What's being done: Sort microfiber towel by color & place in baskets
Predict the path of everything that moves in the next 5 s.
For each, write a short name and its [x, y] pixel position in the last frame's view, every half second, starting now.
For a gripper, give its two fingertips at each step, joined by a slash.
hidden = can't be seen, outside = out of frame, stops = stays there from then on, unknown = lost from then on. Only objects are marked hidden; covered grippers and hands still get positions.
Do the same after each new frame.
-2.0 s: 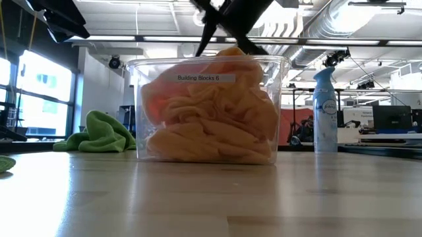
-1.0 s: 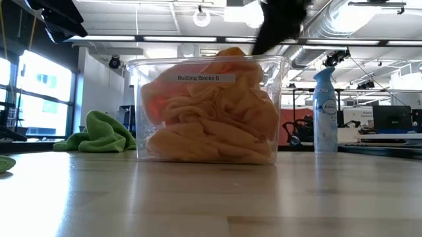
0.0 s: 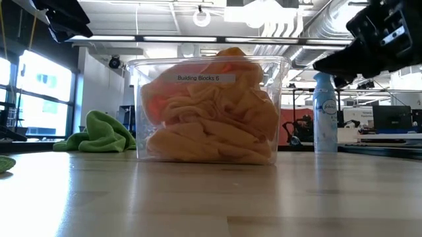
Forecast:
green microfiber towel: [4, 163] [4, 163] [4, 163] [4, 163] [4, 161] hidden hidden hidden [50, 45] hidden hidden
robot's left gripper: [92, 36]/[89, 26] [91, 52]/[92, 42] [32, 50]/[30, 42] outside outside outside outside outside [12, 45]/[12, 45] [145, 26]/[145, 26] [199, 48]/[199, 48]
robot's right gripper: [313, 66]/[313, 66] [325, 63]/[325, 63] [328, 73]/[328, 73] [332, 75]/[332, 75] [336, 50]/[336, 50] [335, 43]/[335, 43] [345, 53]/[345, 53] stops

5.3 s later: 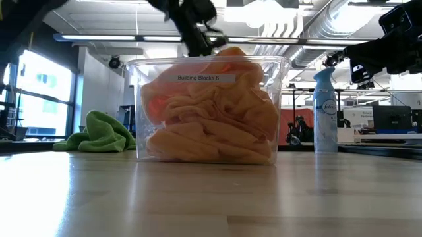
green microfiber towel: [100, 136] [100, 136] [100, 136] [100, 136] [100, 136] [100, 136] [100, 136] [101, 138] [101, 140] [106, 126] [127, 104]
robot's left gripper: [212, 75]/[212, 75] [217, 115]/[217, 115] [221, 121]/[224, 120] [219, 103]/[226, 100] [189, 72]/[195, 71] [142, 77]/[148, 76] [105, 87]/[112, 87] [91, 113]/[103, 113] [89, 130]/[96, 130] [113, 107]/[113, 107] [136, 39]/[136, 39]

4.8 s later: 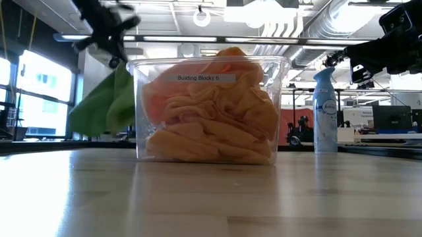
green microfiber towel: [112, 106] [151, 101] [189, 96] hidden hidden hidden hidden hidden hidden hidden hidden
robot's left gripper: [125, 64]/[125, 64] [161, 15]/[161, 15] [214, 28]/[214, 28] [201, 54]/[201, 54] [220, 101]/[220, 101] [221, 129]/[221, 129] [224, 136]/[225, 136] [222, 126]/[229, 124] [218, 88]/[224, 86] [226, 67]/[226, 66] [211, 50]/[211, 50]

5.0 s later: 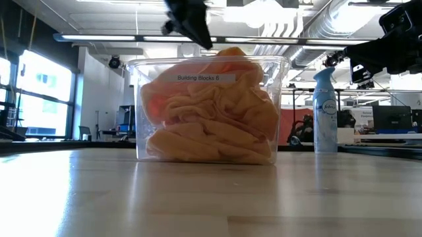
robot's left gripper: [211, 50]/[211, 50] [154, 43]/[154, 43] [102, 53]/[102, 53] [90, 43]/[90, 43] [99, 49]/[99, 49] stops

